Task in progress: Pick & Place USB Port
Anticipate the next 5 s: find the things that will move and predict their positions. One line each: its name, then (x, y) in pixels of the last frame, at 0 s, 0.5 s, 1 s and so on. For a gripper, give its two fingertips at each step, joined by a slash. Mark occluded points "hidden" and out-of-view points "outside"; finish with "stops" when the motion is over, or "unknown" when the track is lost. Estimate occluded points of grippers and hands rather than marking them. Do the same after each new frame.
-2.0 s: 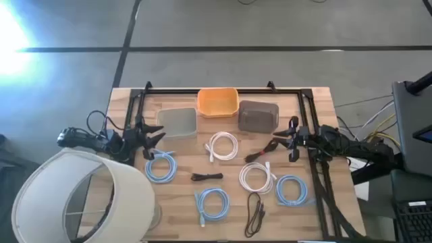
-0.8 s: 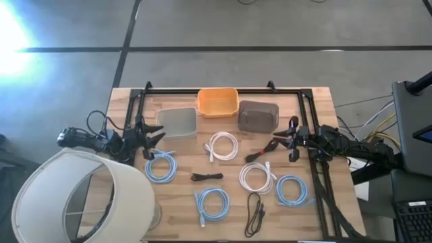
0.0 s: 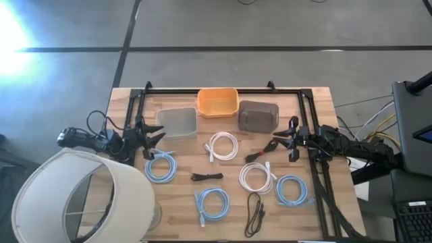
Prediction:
robot's right gripper: (273, 138)/(273, 135) (273, 138)/(273, 135) (273, 138)/(273, 135) (273, 138)/(273, 135) (273, 138)/(273, 135) (273, 138)/(273, 135) (273, 138)/(273, 135) (273, 138)/(273, 135) (273, 137)/(273, 134) (276, 133)/(276, 126) (272, 131)/(273, 123)

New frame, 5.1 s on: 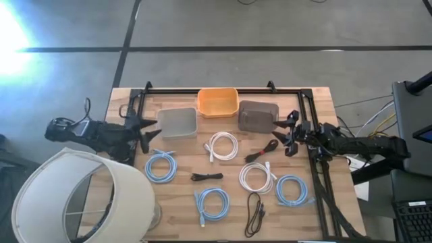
coiled blue cable: (161, 167) (161, 167) (161, 167) (163, 167) (167, 167) (178, 159) (184, 130) (181, 123) stops
robot's left gripper: (159, 123)/(163, 131) (160, 144)/(163, 151) (162, 150)/(165, 157) (162, 152)/(165, 160) (165, 156)/(166, 159) (177, 146)/(178, 149) (175, 116)/(177, 118) (165, 106)/(167, 107) (165, 107)/(169, 111) (167, 102)/(173, 108) (172, 106)/(178, 112)
robot's right gripper: (272, 131)/(272, 123) (267, 131)/(268, 123) (256, 132)/(258, 125) (242, 137)/(244, 130) (236, 140)/(238, 132) stops

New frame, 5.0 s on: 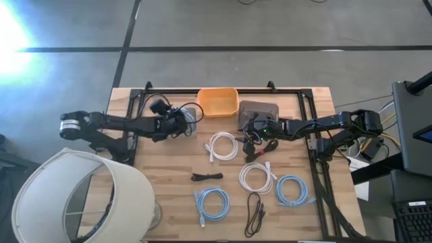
coiled white cable: (222, 146) (222, 146) (222, 146) (222, 146) (222, 146) (222, 146) (222, 146) (222, 146) (222, 146) (222, 144) (225, 135)
robot's left gripper: (172, 106)/(178, 112) (173, 108)/(179, 115) (171, 113)/(177, 119) (170, 102)/(177, 109) (167, 104)/(173, 111) (176, 108)/(182, 114) (195, 127)/(199, 135) (197, 138)/(200, 146) stops
robot's right gripper: (235, 139)/(237, 131) (235, 139)/(237, 131) (235, 139)/(237, 131) (235, 139)/(237, 131) (235, 139)/(237, 131) (235, 139)/(237, 131) (235, 142)/(237, 134) (234, 153)/(234, 145) (226, 163)/(225, 156) (224, 159)/(224, 154) (226, 152)/(226, 151)

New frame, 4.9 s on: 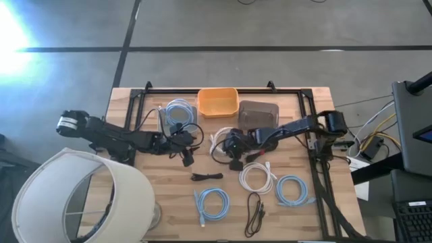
coiled white cable: (225, 142) (223, 109) (220, 98) (217, 95) (216, 97) (215, 100) stops
robot's right gripper: (226, 154)/(226, 153) (222, 123)/(222, 122) (213, 109)/(213, 108) (211, 105)/(212, 104) (209, 104)/(211, 103) (209, 105)/(212, 102) (213, 108)/(216, 104) (216, 111)/(216, 111) (209, 107)/(209, 107) (226, 120)/(226, 120) (249, 144)/(249, 144)

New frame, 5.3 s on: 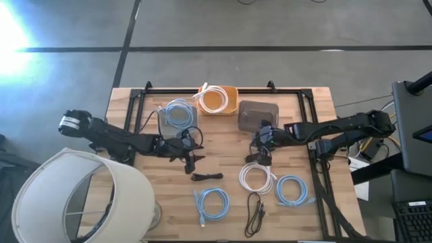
black cable with red tie: (262, 151) (262, 151) (262, 151) (262, 151) (262, 151) (262, 151) (262, 151) (262, 151) (261, 151) (260, 146) (259, 134)
robot's right gripper: (251, 145)/(251, 145) (250, 149)/(250, 149) (251, 149)/(251, 149) (250, 149)/(250, 149) (251, 148)/(251, 147) (252, 153)/(252, 147) (257, 159)/(256, 153) (255, 160)/(254, 153) (252, 159)/(252, 153) (248, 155)/(248, 155) (244, 133)/(244, 132)

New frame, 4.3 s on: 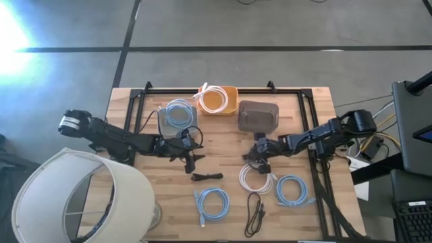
black cable with red tie: (261, 151) (260, 139) (258, 127) (258, 119) stops
robot's left gripper: (203, 147)/(205, 155) (203, 147)/(205, 155) (203, 147)/(206, 155) (204, 147)/(206, 155) (204, 147)/(206, 155) (204, 147)/(206, 155) (204, 147)/(206, 155) (203, 147)/(206, 155) (204, 147)/(206, 155) (204, 147)/(206, 155) (207, 162)/(208, 170)
robot's right gripper: (249, 157)/(249, 154) (245, 143)/(245, 142) (245, 117)/(245, 117) (247, 115)/(247, 114) (248, 116)/(248, 113) (248, 118)/(250, 111) (249, 118)/(251, 110) (250, 123)/(251, 115) (249, 145)/(249, 136) (253, 165)/(253, 156) (249, 171)/(249, 163)

